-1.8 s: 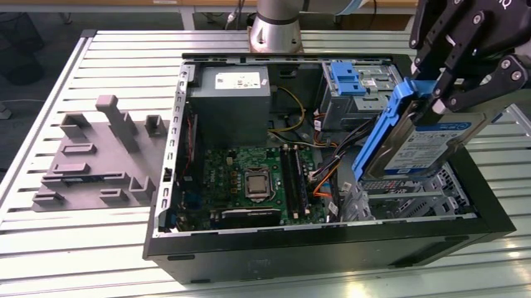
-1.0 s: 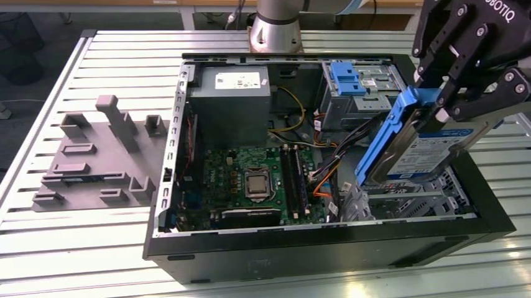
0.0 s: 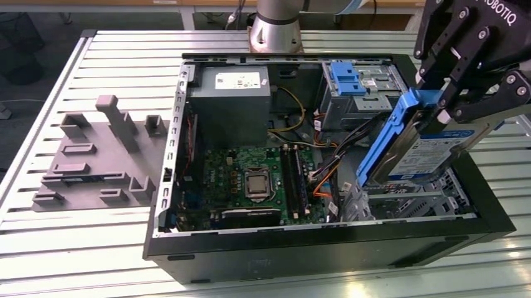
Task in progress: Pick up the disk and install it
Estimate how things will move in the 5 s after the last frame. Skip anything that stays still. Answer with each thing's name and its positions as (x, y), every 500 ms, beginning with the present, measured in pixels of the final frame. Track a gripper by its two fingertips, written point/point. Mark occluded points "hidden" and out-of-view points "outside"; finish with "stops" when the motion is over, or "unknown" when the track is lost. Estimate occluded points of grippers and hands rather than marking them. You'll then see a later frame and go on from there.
hard disk in blue caddy: (429, 142) (434, 143) (437, 145) (436, 147) (435, 149) (434, 151) (434, 151) (415, 172) (384, 206) stops
gripper: (416, 109)/(427, 129) (419, 110)/(430, 129) (425, 112)/(436, 132) (423, 115)/(434, 134) (421, 118)/(432, 138) (420, 121)/(430, 140) (420, 121)/(430, 141) (420, 121)/(430, 141) (418, 119)/(431, 144) (414, 125)/(426, 149) (413, 137)/(418, 148)

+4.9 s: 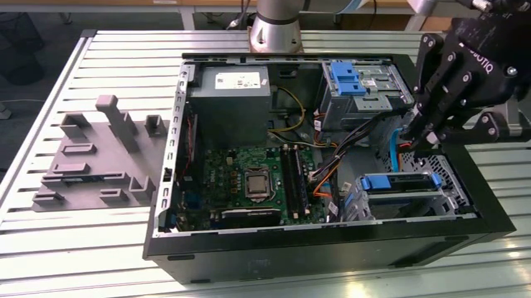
gripper: (412, 133)/(420, 150) (412, 144)/(414, 147) (412, 146)/(412, 146) (412, 146)/(412, 147) (409, 151)/(409, 151) (405, 155)/(405, 155) (402, 159)/(403, 159) (401, 161)/(401, 161) (401, 161)/(401, 161) (402, 160)/(402, 161) (410, 159)/(411, 159)

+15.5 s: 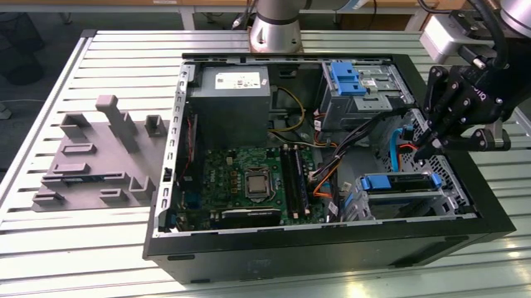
gripper: (424, 146)/(426, 151) (424, 147)/(427, 152) (424, 147)/(427, 152) (423, 148)/(427, 156) (421, 150)/(425, 159) (422, 153)/(424, 156) (421, 153)/(423, 156) (421, 154)/(423, 158) stops

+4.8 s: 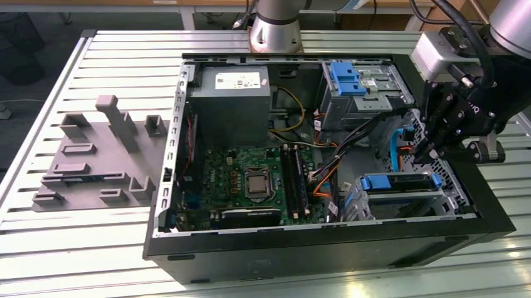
gripper: (422, 156)/(424, 160) (423, 161)/(425, 165) (420, 164)/(422, 168) (418, 168)/(419, 172) (417, 169)/(419, 173) stops

